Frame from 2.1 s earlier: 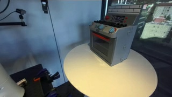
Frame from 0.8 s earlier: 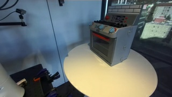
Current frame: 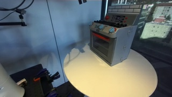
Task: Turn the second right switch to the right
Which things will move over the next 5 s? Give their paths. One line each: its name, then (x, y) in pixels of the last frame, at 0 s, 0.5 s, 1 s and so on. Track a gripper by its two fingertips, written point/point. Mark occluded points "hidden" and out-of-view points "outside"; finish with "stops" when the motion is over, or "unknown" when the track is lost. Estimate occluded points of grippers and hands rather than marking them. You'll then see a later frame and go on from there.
gripper: (85, 3)/(82, 4) (87, 2)/(83, 4) (90, 3)/(86, 4) (97, 10)/(91, 10) (99, 16)/(94, 15) (99, 20)/(93, 18) (100, 21)/(95, 19) (102, 24)/(96, 22) (102, 25)/(97, 22) (103, 25)/(97, 23) (103, 26)/(99, 24)

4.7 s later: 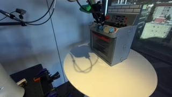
gripper: (103, 26)/(98, 23) (102, 26)/(98, 24) (102, 27)/(99, 25) (102, 28)/(99, 26) (101, 27)/(99, 26) (100, 27)/(100, 26) (101, 27)/(99, 26) (103, 27)/(99, 25) (103, 27)/(99, 25) (103, 27)/(101, 26) (102, 26)/(101, 26)

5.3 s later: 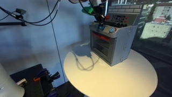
gripper: (102, 26)/(101, 26) (102, 26)/(101, 26) (102, 26)/(101, 26) (102, 27)/(101, 26) (101, 27)/(101, 26) (101, 27)/(101, 26) (99, 26)/(100, 24) (96, 27)/(98, 20) (97, 26)/(98, 19) (101, 26)/(100, 19) (105, 26)/(101, 21)

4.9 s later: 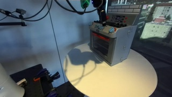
gripper: (104, 26)/(101, 21) (108, 25)/(104, 21) (112, 26)/(107, 22) (114, 28)/(108, 24) (114, 28)/(108, 24) (114, 29)/(108, 25) (114, 29)/(108, 26) (113, 30)/(109, 28) stops

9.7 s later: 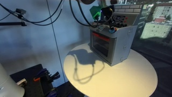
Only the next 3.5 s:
gripper: (112, 30)/(112, 29) (112, 30)/(112, 29) (112, 30)/(112, 29) (113, 31)/(113, 26) (110, 34)/(110, 25) (105, 34)/(103, 27) (97, 35)/(95, 29) (88, 36)/(86, 32)

